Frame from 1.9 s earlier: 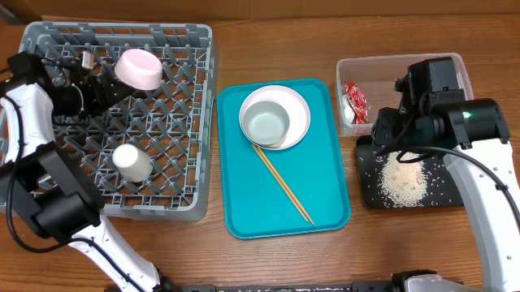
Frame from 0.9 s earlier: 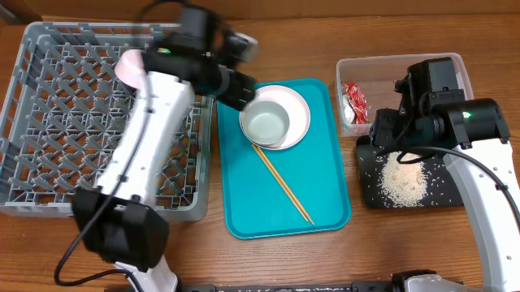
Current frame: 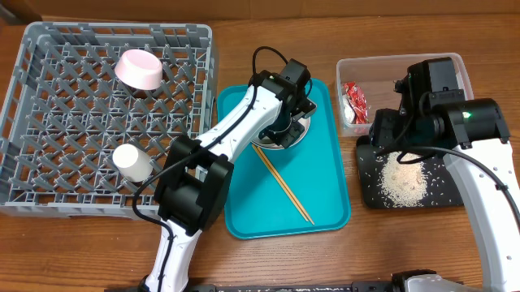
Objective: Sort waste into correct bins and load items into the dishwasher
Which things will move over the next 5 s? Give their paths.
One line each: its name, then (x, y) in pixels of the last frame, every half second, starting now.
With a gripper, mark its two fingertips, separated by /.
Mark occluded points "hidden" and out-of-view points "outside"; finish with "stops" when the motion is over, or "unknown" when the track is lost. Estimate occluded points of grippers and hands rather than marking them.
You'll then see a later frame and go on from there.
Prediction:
grey bowl: (266, 122) (258, 93) (202, 75) (179, 79) (175, 82) (172, 84) (169, 85) (168, 87) (166, 89) (156, 95) (156, 107)
robot's left gripper: (283, 139)/(284, 140) (282, 111)/(282, 111) (215, 72)/(215, 72) (184, 73)/(184, 73) (175, 92)/(175, 92) (166, 86)/(166, 86) (165, 81)/(165, 81) (166, 86)/(166, 86) (165, 87)/(165, 87) (151, 111)/(154, 108) (131, 116)/(146, 105)

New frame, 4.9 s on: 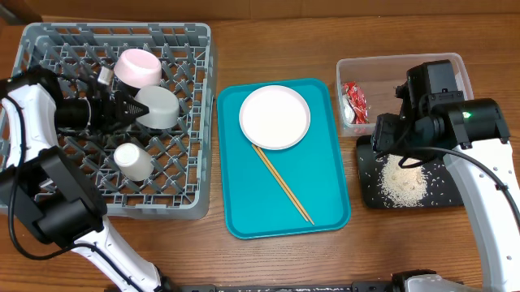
pair of wooden chopsticks: (282, 183) (282, 183) (282, 183) (282, 183) (282, 183) (278, 189) (273, 191) (266, 187) (261, 177) (258, 166) (235, 153)
robot's left gripper: (136, 118)/(148, 108) (129, 88)/(161, 86) (210, 120)/(249, 106) (250, 167)/(287, 149) (256, 181)/(281, 167) (264, 193)/(275, 187) (269, 188)/(272, 186) (262, 183)/(264, 182) (255, 169)/(257, 168) (252, 158)/(254, 158) (239, 132)/(242, 132)
robot's right gripper: (373, 140)/(398, 145) (368, 139)/(404, 146) (366, 139)/(406, 147) (381, 145)/(426, 156) (382, 147)/(429, 159) stops

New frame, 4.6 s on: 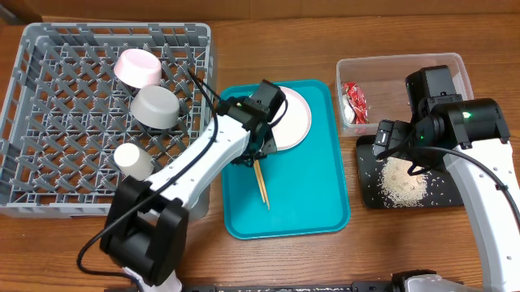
pair of wooden chopsticks: (258, 164) (229, 150) (200, 136) (185, 128) (188, 129) (186, 132) (190, 134) (193, 135) hidden hidden hidden
robot's left gripper: (252, 152)/(254, 151) (236, 128)/(238, 127) (192, 116)/(195, 116) (182, 109)/(185, 109) (190, 119)/(192, 119) (184, 120)/(186, 120) (190, 120)/(193, 120) (192, 121)/(196, 121) (189, 121)/(199, 121) (189, 123)/(205, 123) (237, 99)/(266, 104)

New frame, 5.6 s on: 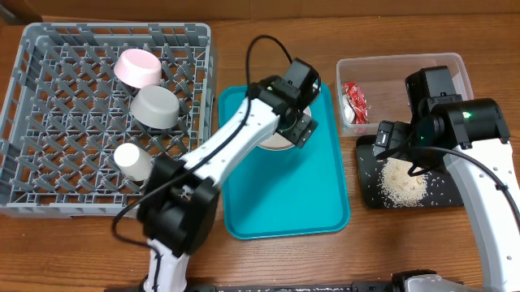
pale pink plate: (275, 118) (274, 117) (266, 120) (251, 118) (244, 96) (228, 79) (212, 71) (203, 70) (199, 85) (191, 102) (195, 105)
robot's left gripper: (275, 116)/(302, 134) (270, 141)/(287, 153) (277, 148)/(279, 149) (282, 140)/(282, 140) (288, 101)/(288, 101) (260, 81)/(260, 81) (229, 61)/(229, 61) (214, 59)/(214, 59) (204, 79)/(204, 79) (177, 90)/(196, 85) (143, 73)/(178, 67)
robot's right gripper: (382, 149)/(430, 161) (383, 149)/(430, 161) (383, 149)/(430, 161) (383, 149)/(430, 161) (383, 149)/(430, 161) (383, 150)/(430, 162) (383, 150)/(430, 162) (383, 150)/(430, 162) (383, 150)/(430, 162) (382, 148)/(430, 160) (377, 98)/(421, 112)

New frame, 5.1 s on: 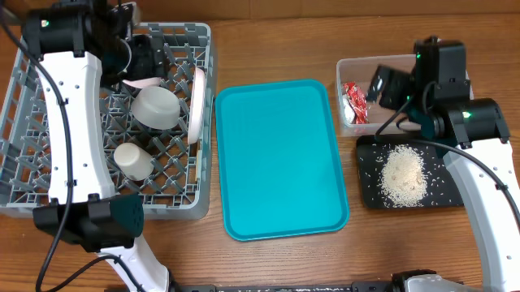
robot's left gripper: (131, 77)/(168, 68) (125, 105)/(168, 90) (119, 148)/(165, 134) (102, 166)/(153, 155) (103, 182)/(155, 172) stops
robot's right gripper: (374, 79)/(417, 93) (363, 102)/(407, 107) (364, 115)/(408, 121) (375, 137)/(419, 144) (380, 164)/(425, 170) (380, 165)/(425, 171) (392, 162)/(438, 167) (394, 161)/(440, 161) (393, 158)/(438, 156) (382, 159)/(428, 156) (370, 167)/(413, 162)

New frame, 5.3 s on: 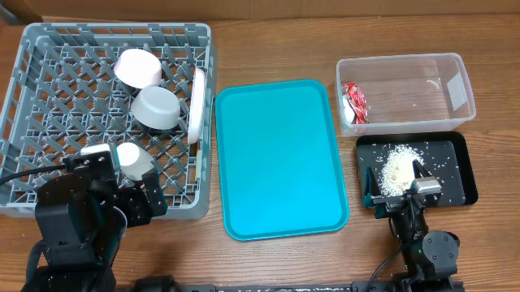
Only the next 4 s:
robot's left gripper: (103, 183)/(155, 172) (103, 183)/(155, 172) (101, 186)/(153, 174) (126, 191)/(171, 183) (138, 170)/(181, 167) (145, 172)/(187, 171) stops

